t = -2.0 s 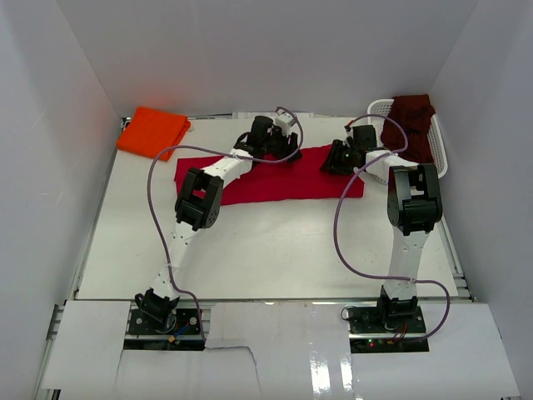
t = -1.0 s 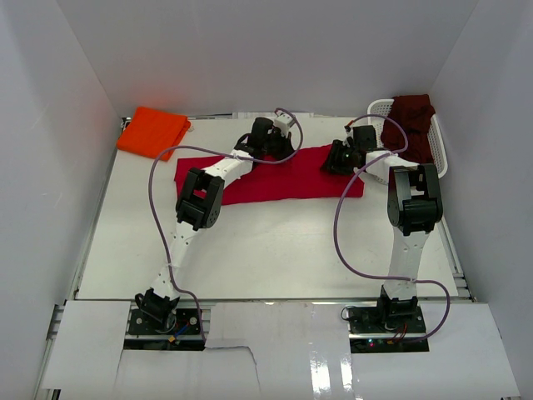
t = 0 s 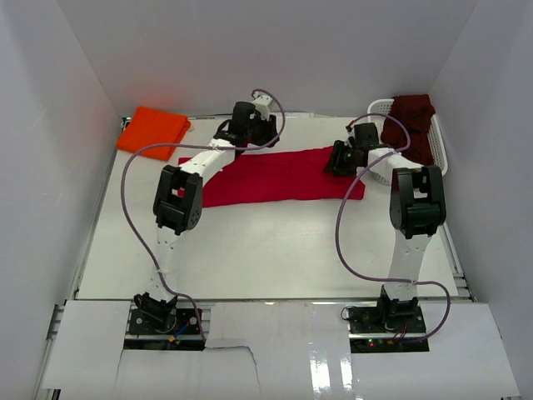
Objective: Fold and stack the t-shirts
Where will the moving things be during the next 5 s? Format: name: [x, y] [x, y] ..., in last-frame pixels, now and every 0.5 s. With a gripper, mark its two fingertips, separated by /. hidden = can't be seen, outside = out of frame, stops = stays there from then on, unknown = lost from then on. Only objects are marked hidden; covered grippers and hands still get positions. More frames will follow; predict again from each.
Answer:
robot's left gripper: [268, 135]/[277, 138] [191, 141]/[212, 136] [173, 186]/[194, 174] [172, 194]/[191, 181] [168, 201]/[186, 186] [168, 207]/[186, 191] [172, 216]/[188, 199] [173, 214]/[185, 198] [180, 206]/[182, 203] [182, 205]/[182, 205] [180, 209]/[180, 209]
robot's right gripper: [324, 171]/[334, 174] [338, 167]/[358, 172] [349, 194]/[372, 203] [355, 194]/[375, 206] [353, 198]/[363, 205] [355, 196]/[362, 201] [358, 197]/[360, 199] stops

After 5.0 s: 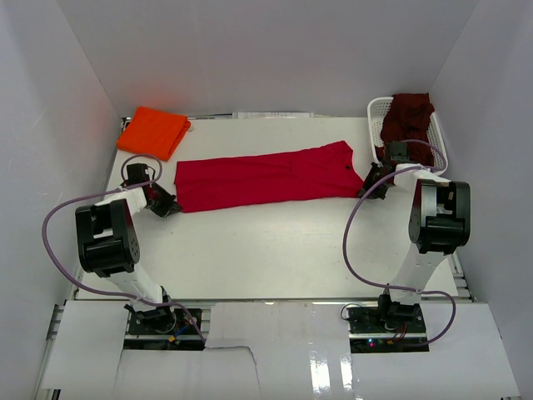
red t-shirt: [270, 177] [269, 179] [267, 180] [262, 181] [263, 186] [267, 192] [272, 198] [274, 205] [280, 213] stops
robot's left gripper: [180, 209]/[180, 209] [178, 211]/[178, 211] [179, 213]/[179, 213] [182, 224]/[182, 224] [192, 234]/[192, 234] [219, 259]/[219, 259] [242, 278]/[242, 278] [272, 285]/[272, 285] [303, 294]/[303, 294] [303, 297]/[305, 295] [300, 300]/[310, 294]
robot's right gripper: [359, 196]/[359, 196] [363, 191]/[363, 191] [354, 190]/[354, 190] [346, 175]/[346, 175] [341, 165]/[341, 165] [334, 155]/[334, 155] [326, 146]/[326, 146] [315, 138]/[315, 138] [303, 136]/[303, 136] [304, 135]/[304, 136] [312, 126]/[319, 136]

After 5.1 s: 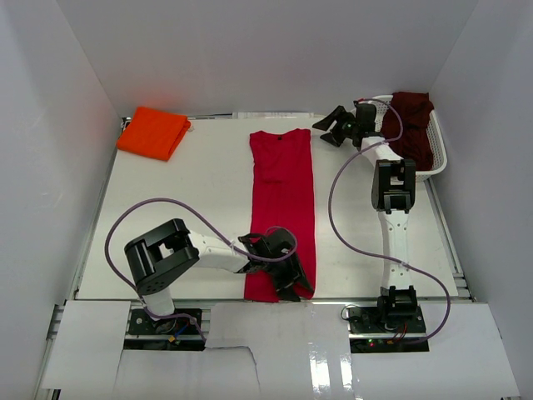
red t-shirt: [282, 217] [282, 217] [282, 217] [282, 217] [282, 217] [282, 217] [282, 217] [282, 213] [284, 200] [283, 193] [283, 193]
robot's left gripper: [300, 300]/[313, 292] [300, 297]/[318, 286] [263, 247]/[280, 231] [247, 223]/[267, 216] [254, 216]/[267, 211] [271, 211]/[271, 211] [272, 213]/[272, 213] [272, 211]/[272, 211] [272, 196]/[272, 196] [270, 187]/[273, 185] [264, 165]/[267, 163]
robot's right gripper: [314, 126]/[321, 136] [320, 129]/[328, 139] [329, 159]/[341, 167] [312, 211]/[325, 217] [306, 223]/[310, 224] [299, 223]/[299, 223] [293, 222]/[293, 222] [291, 217]/[291, 217] [294, 199]/[294, 199] [296, 189]/[296, 189] [302, 172]/[303, 173]

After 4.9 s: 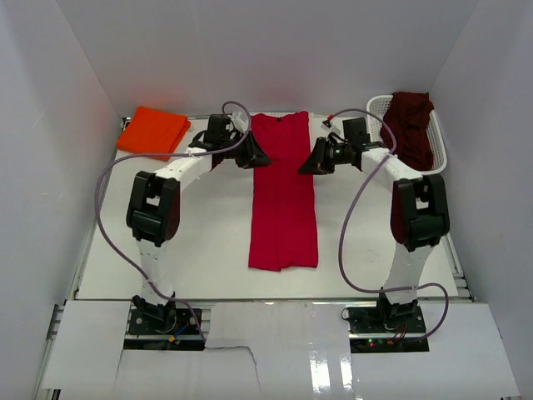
red t-shirt: [283, 193] [283, 193] [283, 193] [283, 193] [283, 193] [283, 193] [283, 193] [283, 193] [283, 193] [283, 188] [282, 181]
robot's left gripper: [268, 164]/[272, 162] [240, 230]/[247, 226] [232, 260]/[240, 255] [236, 265]/[246, 257] [237, 264]/[246, 256] [239, 264]/[248, 255] [244, 262]/[251, 255] [253, 261]/[253, 261] [252, 261]/[252, 261] [252, 248]/[252, 248] [256, 227]/[256, 227]
robot's right gripper: [298, 172]/[299, 172] [311, 229]/[321, 233] [316, 270]/[326, 276] [313, 263]/[322, 269] [310, 257]/[318, 263] [312, 263]/[312, 263] [312, 263]/[312, 263] [312, 263]/[312, 263] [313, 258]/[313, 258] [310, 242]/[310, 242] [307, 235]/[307, 235]

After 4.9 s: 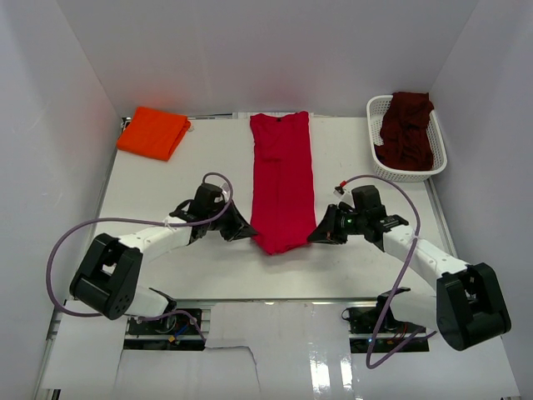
red t-shirt: [282, 182] [282, 176] [282, 171] [282, 168] [282, 165] [282, 163] stops
robot's left gripper: [256, 233]/[256, 233] [255, 214]/[255, 214] [255, 197]/[255, 197] [257, 180]/[257, 180] [257, 171]/[257, 171] [254, 163]/[254, 163] [255, 160]/[255, 160] [256, 159]/[256, 159] [256, 159]/[258, 157] stops
robot's right gripper: [308, 239]/[308, 239] [306, 227]/[306, 227] [306, 210]/[306, 210] [308, 192]/[308, 192] [308, 179]/[308, 179] [306, 169]/[306, 169] [304, 164]/[304, 164] [304, 166]/[304, 166] [307, 161]/[307, 161] [307, 160]/[307, 160] [301, 150]/[308, 157]

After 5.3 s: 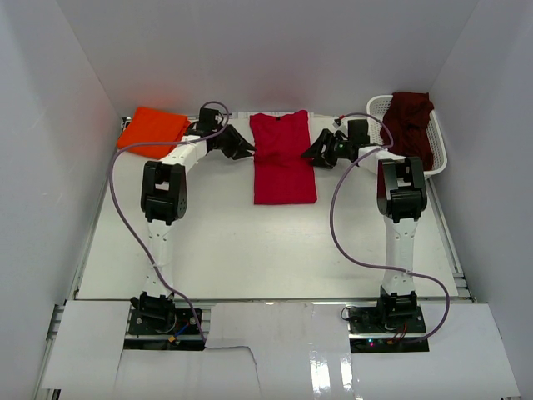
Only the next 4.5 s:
red t-shirt: [282, 159] [282, 159] [282, 159] [282, 159] [282, 159] [282, 160] [283, 177] [280, 194] [279, 201] [279, 201]
robot's left gripper: [251, 154]/[255, 149] [244, 147]/[248, 141] [249, 193]/[256, 187] [247, 197]/[255, 190] [251, 194]/[258, 188] [259, 195]/[259, 195] [257, 209]/[257, 209] [250, 238]/[250, 238] [238, 240]/[246, 235] [250, 222]/[250, 222]
robot's right gripper: [302, 156]/[309, 162] [303, 159]/[311, 165] [308, 172]/[318, 178] [308, 183]/[318, 189] [308, 192]/[312, 194] [310, 195]/[310, 195] [307, 214]/[307, 214] [307, 242]/[310, 243] [311, 240]/[320, 243] [301, 231]/[301, 231]

